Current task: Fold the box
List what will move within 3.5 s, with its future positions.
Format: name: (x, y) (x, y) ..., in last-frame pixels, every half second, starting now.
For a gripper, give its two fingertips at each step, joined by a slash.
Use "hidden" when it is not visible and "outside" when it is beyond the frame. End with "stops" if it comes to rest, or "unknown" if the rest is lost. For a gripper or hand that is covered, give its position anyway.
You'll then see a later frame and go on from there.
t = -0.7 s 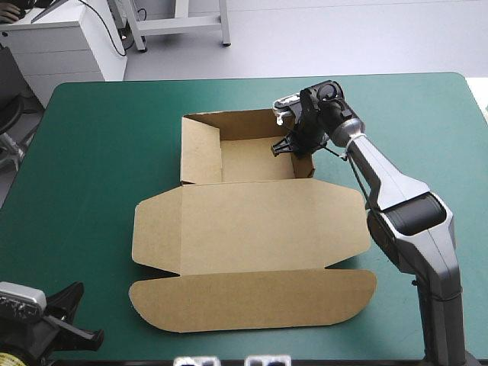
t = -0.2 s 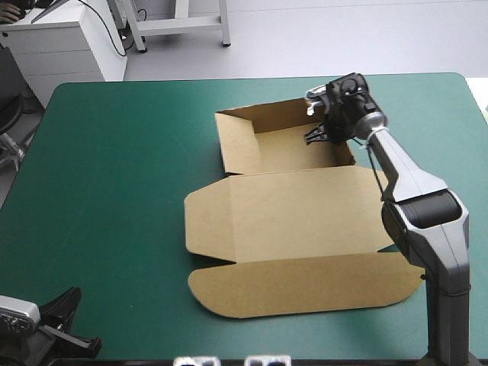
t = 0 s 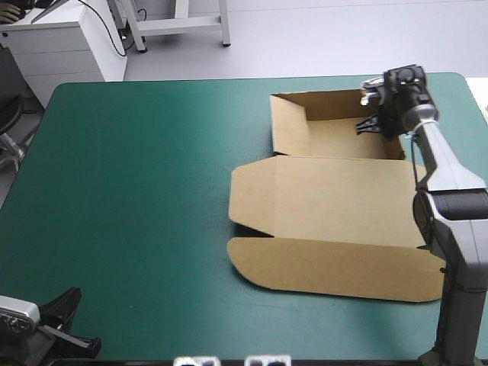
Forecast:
brown cardboard box: (340, 202) (377, 200) (400, 199) stops
right gripper: (396, 138)/(387, 140) (443, 145)/(433, 146) (470, 149)/(460, 150) outside outside outside outside (424, 276)/(395, 332)

